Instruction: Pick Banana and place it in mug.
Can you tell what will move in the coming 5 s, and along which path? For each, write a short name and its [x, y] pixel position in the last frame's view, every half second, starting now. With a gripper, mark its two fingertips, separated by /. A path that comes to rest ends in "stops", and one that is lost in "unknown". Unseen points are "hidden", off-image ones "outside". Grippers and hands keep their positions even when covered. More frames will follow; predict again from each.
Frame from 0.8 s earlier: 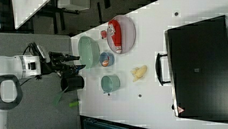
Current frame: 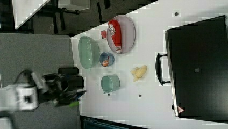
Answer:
yellow plush peeled banana: [139, 73] [139, 73] [139, 73] [134, 74] [124, 77] [115, 80] [103, 83] [90, 86] [91, 85] [100, 85] [108, 85]
black two-finger gripper: [79, 77]/[87, 91] [120, 75]/[127, 86] [131, 73]/[138, 82] [130, 74]/[137, 81] [121, 76]/[126, 81] [113, 77]/[116, 82] [101, 82]/[104, 85] [89, 86]/[91, 88] [90, 85]/[92, 87] [95, 82]/[99, 88] [98, 80]/[104, 89]

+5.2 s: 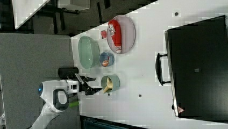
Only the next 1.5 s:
black two-finger gripper: [96, 79]/[102, 89] [92, 78]/[100, 91] [89, 77]/[97, 92] [85, 76]/[94, 94]

